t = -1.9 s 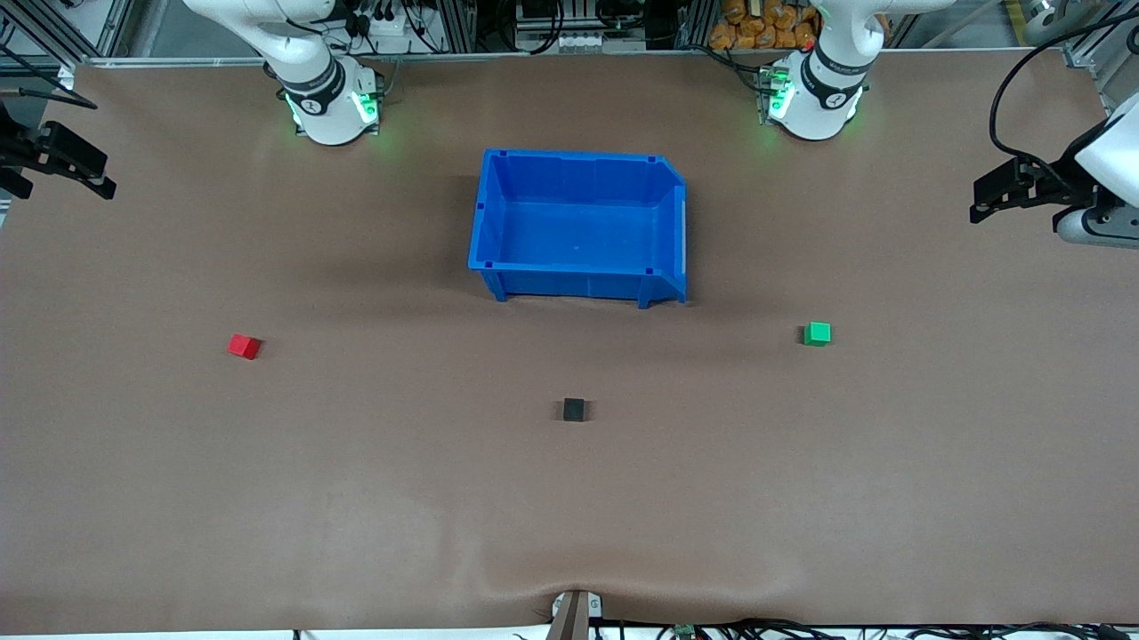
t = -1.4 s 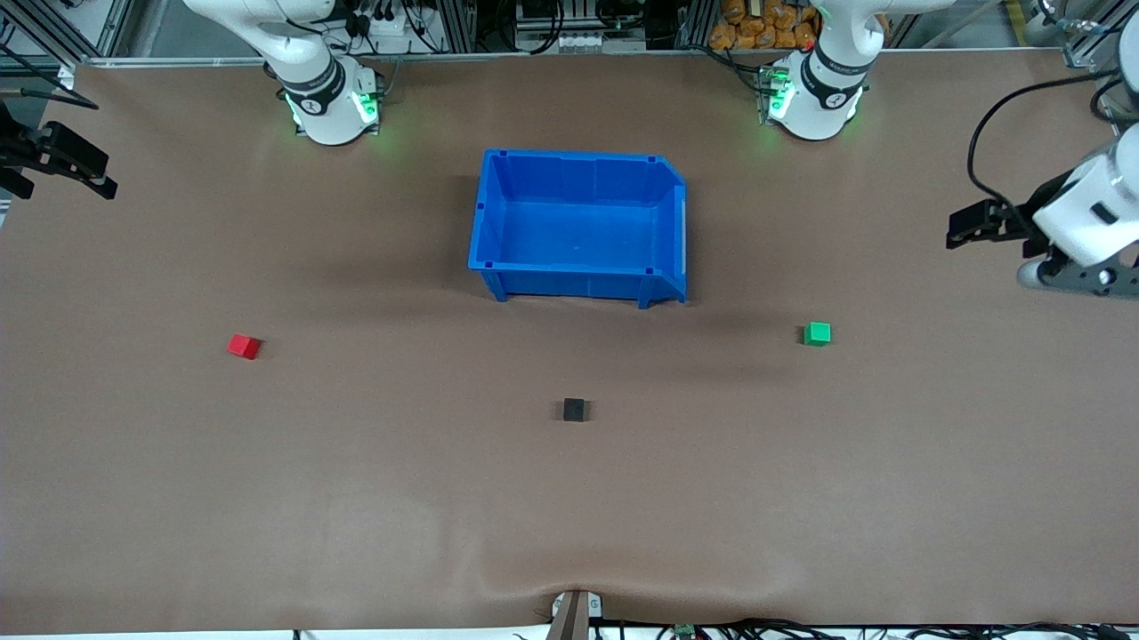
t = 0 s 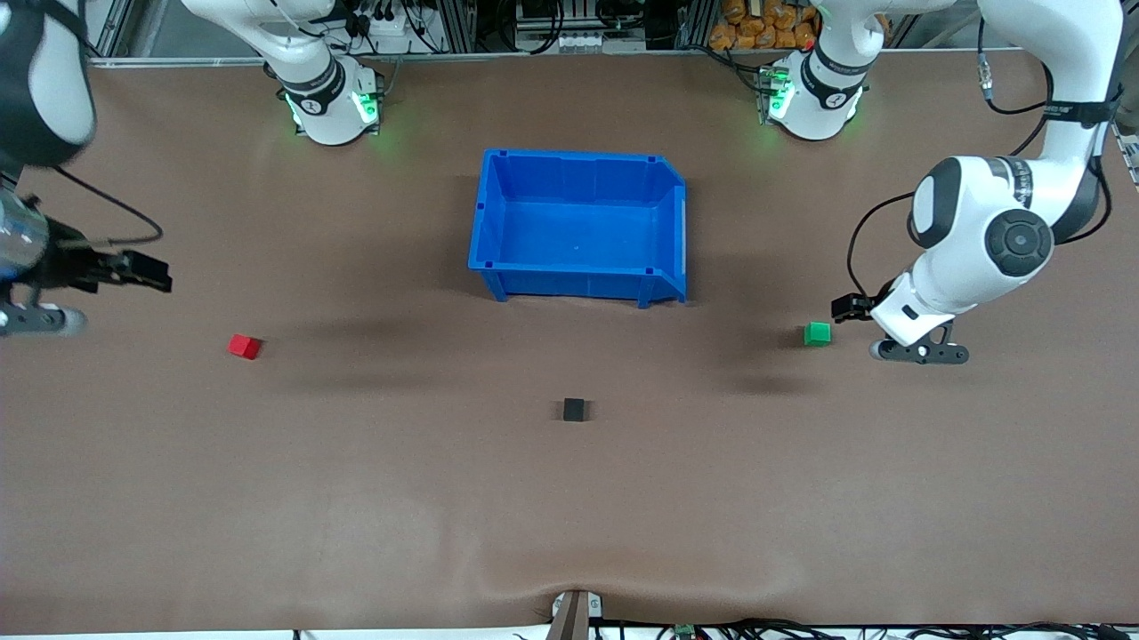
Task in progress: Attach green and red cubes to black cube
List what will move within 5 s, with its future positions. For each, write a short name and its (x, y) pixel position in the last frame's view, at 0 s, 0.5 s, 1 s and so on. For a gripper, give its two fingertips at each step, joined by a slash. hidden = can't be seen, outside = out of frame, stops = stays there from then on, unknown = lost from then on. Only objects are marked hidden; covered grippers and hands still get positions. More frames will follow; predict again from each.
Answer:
red cube: (244, 347) (244, 347) (244, 347) (244, 347) (244, 347) (244, 347) (287, 356) (374, 376) (453, 396) (529, 416) (543, 411)
green cube: (817, 332) hidden hidden hidden hidden hidden hidden (802, 346) (777, 371) (752, 396) (721, 416)
robot's left gripper: (844, 323)/(897, 325) (825, 333)/(873, 334) (799, 344)/(846, 345) (798, 345)/(845, 347) (799, 344)/(846, 347) (801, 344)/(845, 347) (810, 347)/(830, 346) (814, 361)/(833, 357) (805, 385)/(821, 374) (763, 412)/(771, 394) (728, 432)/(730, 412)
robot's right gripper: (100, 287)/(168, 286) (154, 322)/(212, 322) (191, 338)/(237, 348) (227, 343)/(252, 351) (217, 341)/(253, 353) (228, 345)/(249, 353) (258, 347)/(274, 357) (377, 377)/(386, 395) (474, 399)/(476, 419) (529, 406)/(528, 426) (545, 401)/(544, 421)

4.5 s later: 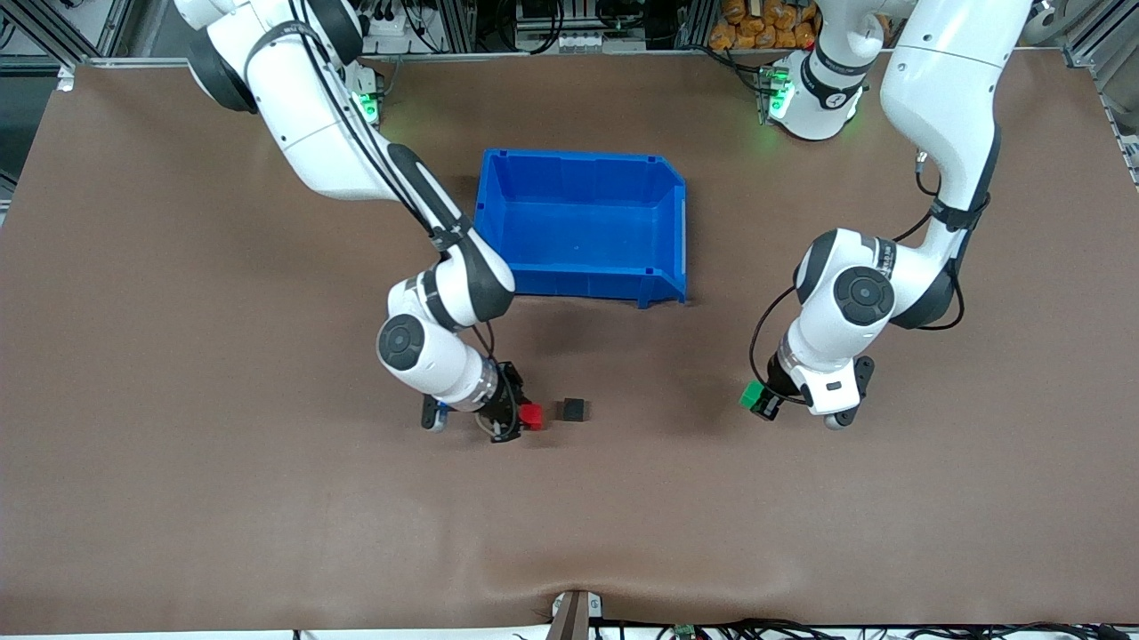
red cube: (529, 416) (542, 411) (550, 409) (550, 409) (550, 409) (550, 409) (550, 409) (552, 409) (552, 416) stops
green cube: (753, 395) (722, 415) (691, 428) (658, 430) (617, 414) (600, 405) (598, 404) (593, 406) stops
robot's left gripper: (764, 411)/(773, 394) (729, 432)/(731, 411) (706, 443)/(704, 422) (672, 441)/(670, 421) (630, 424)/(629, 404) (612, 414)/(610, 394) (609, 413)/(608, 393) (603, 417)/(601, 397) (605, 424)/(603, 401) (610, 447)/(607, 400) (681, 478)/(689, 426)
robot's right gripper: (527, 406)/(526, 426) (545, 401)/(544, 421) (548, 397)/(547, 419) (527, 394)/(532, 441) (439, 394)/(442, 449) (286, 368)/(313, 422) (106, 305)/(165, 334) (52, 206)/(120, 218) (37, 202)/(108, 211) (22, 181)/(98, 194) (10, 180)/(91, 185)

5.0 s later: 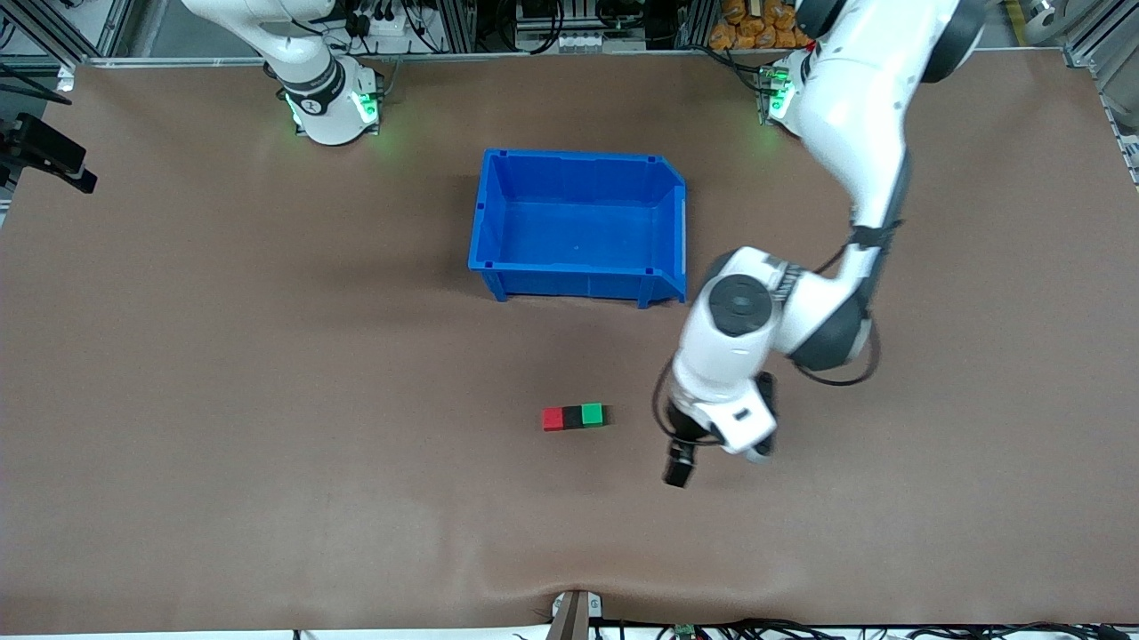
robot's left gripper: (676, 476)/(683, 424) (807, 482)/(828, 425) (894, 413)/(925, 363) (903, 313)/(952, 281) (927, 263)/(994, 249) (957, 223)/(1031, 221) (962, 220)/(1039, 222) (971, 215)/(1050, 216) (975, 221)/(1056, 225) (961, 224)/(1041, 230) (960, 222)/(1041, 232)

